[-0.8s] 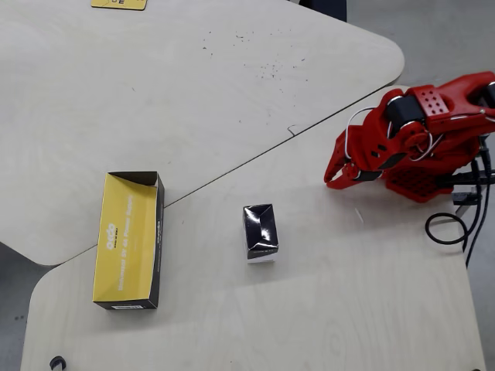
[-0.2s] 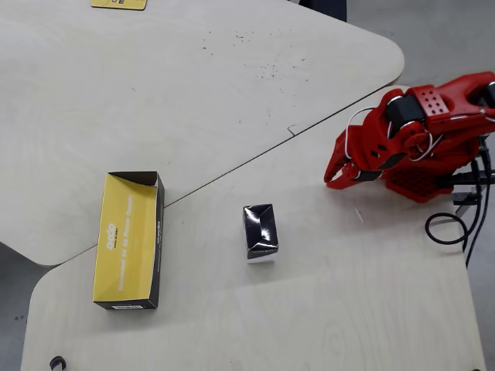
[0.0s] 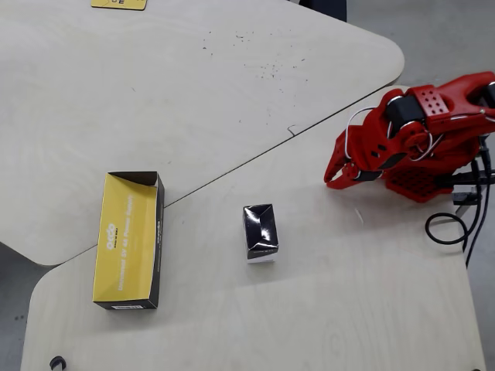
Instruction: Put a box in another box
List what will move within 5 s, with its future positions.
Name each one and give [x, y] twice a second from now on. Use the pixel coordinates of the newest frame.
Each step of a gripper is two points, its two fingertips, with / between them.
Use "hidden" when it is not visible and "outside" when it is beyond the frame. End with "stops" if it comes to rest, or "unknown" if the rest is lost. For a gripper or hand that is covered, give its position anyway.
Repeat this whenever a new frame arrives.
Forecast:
gripper: [327, 184]/[327, 184] [327, 184]/[327, 184] [327, 184]/[327, 184] [327, 184]/[327, 184] [327, 184]/[327, 184] [327, 184]/[327, 184] [327, 184]/[327, 184] [330, 190]/[330, 190] [302, 172]/[301, 183] [288, 165]/[264, 164] [293, 218]/[245, 221]

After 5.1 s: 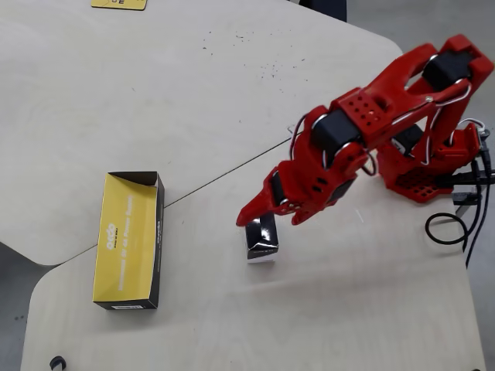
small black and white box: [261, 233] [261, 233] [254, 230] [210, 216] [165, 212] [137, 218] [133, 233] [135, 243] stops
gripper: [290, 223]/[240, 227] [278, 235]/[233, 242] [271, 235]/[247, 241] [241, 203]/[215, 207] [166, 218]/[142, 221] [144, 224]/[122, 227] [140, 225]/[112, 229] [153, 213]/[109, 222] [278, 187]/[260, 215] [331, 168]/[331, 168] [325, 172]/[325, 172]

